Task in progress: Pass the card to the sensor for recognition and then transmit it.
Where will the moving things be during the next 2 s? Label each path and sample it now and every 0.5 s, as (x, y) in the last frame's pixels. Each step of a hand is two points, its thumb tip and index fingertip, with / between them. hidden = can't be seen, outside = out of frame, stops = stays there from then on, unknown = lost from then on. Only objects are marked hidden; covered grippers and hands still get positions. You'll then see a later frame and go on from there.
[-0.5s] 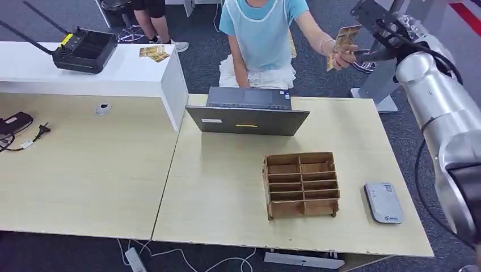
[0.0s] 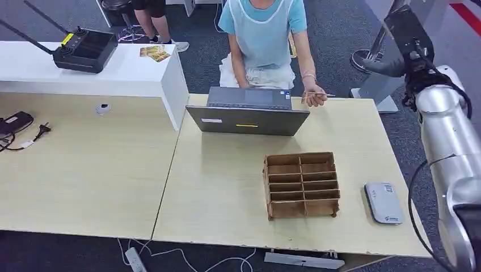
robot hand: (364, 65)/(386, 20) (405, 89)/(434, 50) (411, 111)/(435, 67) (417, 132)/(435, 84) (423, 153)/(435, 101)
human hand on the left: (250, 86)/(247, 92) (243, 88)/(239, 92) (248, 86)/(245, 92) (254, 84)/(251, 92) (259, 83)/(257, 92)

